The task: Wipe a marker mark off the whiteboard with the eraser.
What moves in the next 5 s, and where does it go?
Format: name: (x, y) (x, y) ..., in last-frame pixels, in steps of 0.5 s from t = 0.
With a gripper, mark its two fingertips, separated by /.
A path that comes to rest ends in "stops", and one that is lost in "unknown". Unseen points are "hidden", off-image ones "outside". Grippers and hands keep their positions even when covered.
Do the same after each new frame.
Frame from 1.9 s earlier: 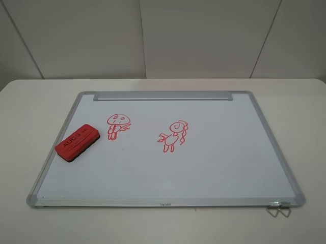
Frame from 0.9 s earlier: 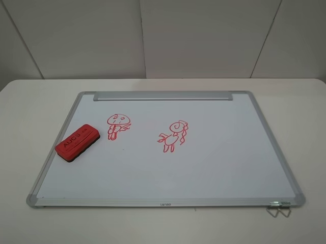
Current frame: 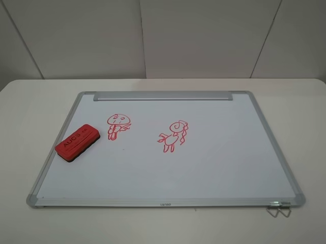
black robot gripper: outside outside (67, 107)/(87, 120) (65, 112)/(84, 125) (61, 120)/(81, 133) (65, 126)/(85, 140) (69, 128)/(89, 140) (67, 130)/(87, 143) (67, 134)/(87, 147) (68, 136)/(87, 148) (70, 139)/(85, 148)

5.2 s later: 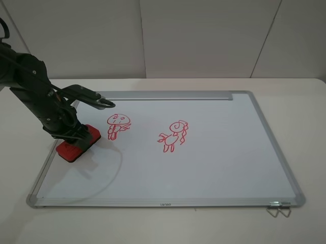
red whiteboard eraser: (78, 143) (78, 143) (78, 139) (82, 126) (92, 119) (100, 124) (109, 124) (134, 124) (123, 126) (112, 129) (107, 131)
black robot gripper: (70, 140)/(85, 148) (70, 140)/(85, 148) (68, 137)/(86, 142) (68, 126)/(91, 127) (79, 120)/(102, 121) (88, 124)/(110, 125) (98, 123)/(119, 126) (122, 122)/(142, 127) (111, 124)/(132, 129) (100, 126)/(121, 132) (94, 128)/(116, 134)

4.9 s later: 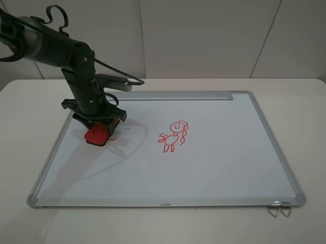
red whiteboard eraser: (102, 131) (132, 135) (135, 136) (108, 133) (97, 133) (119, 141) (129, 144) (116, 133) (97, 126) (74, 148) (61, 165)
black robot gripper: (90, 128)/(111, 134) (120, 132)/(141, 138) (123, 133)/(144, 139) (95, 133)/(118, 136) (84, 132)/(107, 136) (107, 137)/(129, 144) (117, 140)/(138, 148) (103, 132)/(125, 137) (84, 126)/(107, 129) (59, 147)/(86, 150) (46, 163)/(75, 166)

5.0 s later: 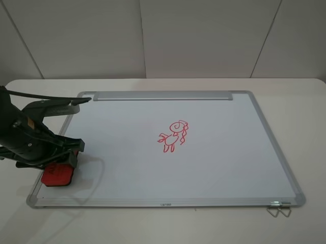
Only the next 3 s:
black robot gripper: (45, 164)/(74, 167) (41, 161)/(71, 163) (29, 142)/(58, 141) (0, 117)/(11, 119) outside outside outside

